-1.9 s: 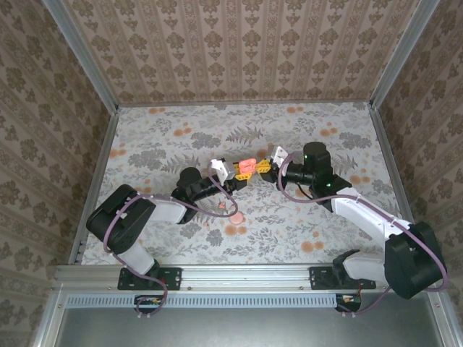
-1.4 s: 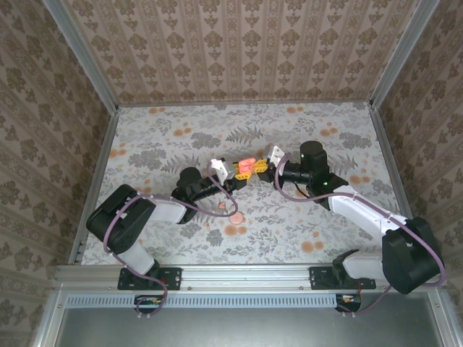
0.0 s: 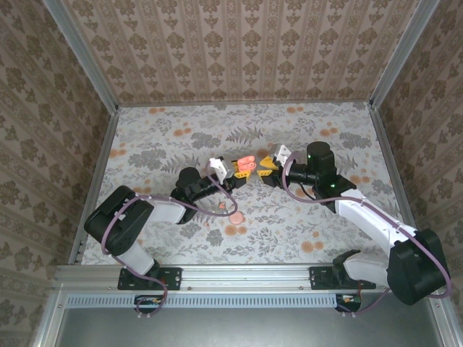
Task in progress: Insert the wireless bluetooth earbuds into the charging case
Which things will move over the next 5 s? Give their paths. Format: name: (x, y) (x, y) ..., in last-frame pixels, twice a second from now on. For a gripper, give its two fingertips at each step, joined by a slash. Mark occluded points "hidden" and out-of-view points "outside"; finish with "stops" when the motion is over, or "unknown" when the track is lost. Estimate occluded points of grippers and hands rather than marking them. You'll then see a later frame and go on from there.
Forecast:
pink charging case: (246, 163) (226, 160) (205, 162) (189, 168) (177, 172) (174, 172) (174, 173) stops
first pink earbud: (252, 166) (231, 162) (210, 163) (192, 169) (180, 172) (177, 172) (177, 173) stops
robot's left gripper: (248, 167)/(250, 171) (228, 164)/(232, 167) (208, 166)/(212, 167) (187, 174)/(192, 175) (177, 176)/(182, 176) (175, 176)/(180, 176) (175, 177)/(179, 177) (175, 177)/(179, 177) (174, 176)/(179, 177) (174, 180)/(178, 180) (173, 181)/(178, 181)
robot's right gripper: (257, 172)/(261, 164) (252, 179)/(256, 172) (253, 175)/(260, 173) (234, 190)/(245, 191) (220, 197)/(231, 196) (209, 199)/(219, 198) (213, 205)/(223, 203) (217, 207)/(227, 204) (220, 196)/(228, 189) (219, 195)/(225, 187) (218, 201)/(224, 193)

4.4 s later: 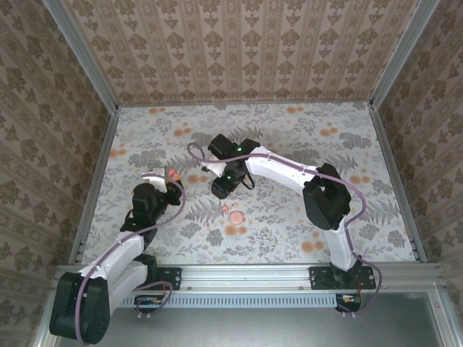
pink charging case: (174, 175) (174, 176) (173, 176) (172, 176) (171, 176) (171, 175) (171, 176) (176, 175) (208, 180) (225, 175) (225, 174)
first pink earbud: (177, 176) (176, 177) (176, 177) (175, 177) (174, 176) (174, 176) (174, 176) (179, 176) (211, 181) (229, 176) hidden
second pink earbud: (225, 208) (225, 208) (225, 209) (225, 210) (225, 210) (226, 210) (227, 209) hidden hidden (234, 170) (228, 170)
robot's left gripper: (174, 179)/(178, 179) (173, 181)/(178, 181) (173, 181)/(178, 181) (172, 180)/(176, 180) (172, 180)/(176, 180) (171, 180)/(176, 180) (171, 180)/(175, 180) (178, 180)/(182, 180) (209, 184)/(212, 186) (226, 178)/(229, 182) (230, 176)/(233, 181)
robot's right gripper: (219, 194)/(226, 186) (217, 199)/(222, 191) (219, 207)/(229, 203) (221, 211)/(230, 208) (221, 210)/(229, 208) (221, 210)/(228, 208) (222, 209)/(228, 207) (223, 202)/(227, 201) (234, 180)/(239, 179) (235, 171)/(239, 169) (226, 174)/(230, 171)

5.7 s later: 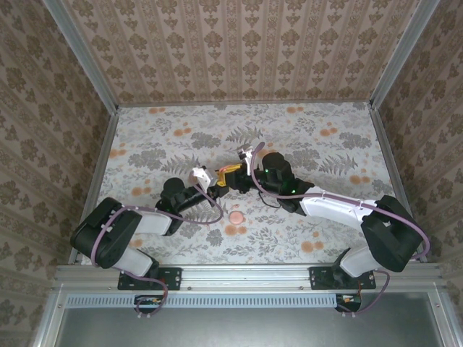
robot's right gripper: (222, 174)/(225, 171) (220, 174)/(223, 171) (219, 174)/(223, 171) (218, 175)/(224, 170) (218, 174)/(225, 167) (218, 171)/(228, 164) (225, 171)/(234, 165) (227, 172)/(234, 173) (220, 175)/(227, 176) stops

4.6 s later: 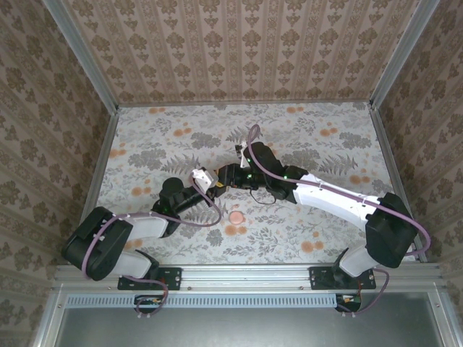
pink charging case: (224, 171) (224, 172) (226, 176) (233, 181) (238, 184) (239, 184) stops
first pink earbud: hidden hidden (231, 179) (238, 185) (244, 189) (245, 189) stops
second pink earbud: hidden (218, 172) (221, 177) (227, 183) (231, 186) (233, 186) stops
robot's left gripper: (226, 175)/(229, 179) (225, 176)/(228, 180) (228, 179)/(231, 184) (236, 187)/(237, 192) (240, 188)/(241, 193) stops
robot's right gripper: (218, 176)/(225, 178) (222, 179)/(229, 180) (235, 175)/(243, 174) (256, 181)/(264, 171) (256, 199)/(259, 185) (248, 196)/(250, 184) (244, 195)/(244, 188) (245, 193)/(245, 190) (247, 194)/(247, 190) (249, 192)/(249, 189) (254, 197)/(255, 186)

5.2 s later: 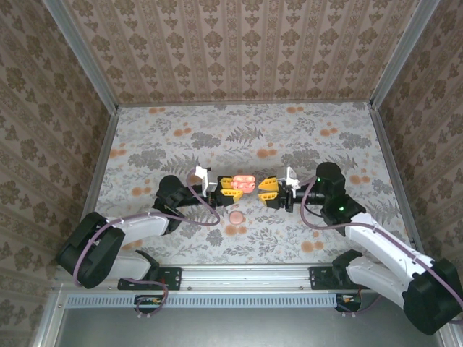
robot's left gripper: (242, 186)/(242, 192) (241, 186)/(242, 192) (241, 186)/(242, 192) (241, 186)/(242, 192) (241, 186)/(242, 192) (241, 186)/(242, 191) (241, 186)/(241, 191) (241, 186)/(241, 192) (241, 186)/(241, 192) (241, 183)/(242, 195) (232, 180)/(237, 195)
robot's right gripper: (258, 195)/(259, 187) (258, 191)/(258, 189) (253, 191)/(254, 189) (251, 191)/(251, 189) (249, 190)/(249, 188) (246, 191)/(246, 188) (257, 198)/(260, 184) (251, 201)/(255, 184) (246, 195)/(248, 183) (248, 191)/(248, 185) (255, 189)/(256, 184)

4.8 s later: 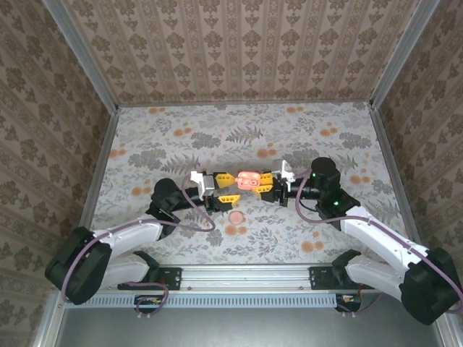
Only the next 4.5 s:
pink charging case: (249, 180) (251, 183) (250, 188) (248, 191) (246, 190) stops
first pink earbud: (253, 184) (255, 186) (254, 191) (253, 193) (251, 192) stops
second pink earbud: (239, 180) (241, 183) (240, 188) (239, 191) (238, 191) stops
robot's left gripper: (237, 181)/(240, 196) (227, 180)/(233, 194) (229, 184)/(234, 199) (231, 188)/(235, 201) (233, 191)/(236, 204) (232, 191)/(235, 204) (232, 191)/(235, 203) (232, 191)/(235, 204) (232, 190)/(235, 203) (230, 186)/(235, 202)
robot's right gripper: (253, 188)/(253, 182) (255, 190)/(256, 185) (255, 195)/(255, 190) (254, 198)/(254, 194) (252, 197)/(252, 192) (252, 197)/(252, 193) (251, 196)/(251, 192) stops

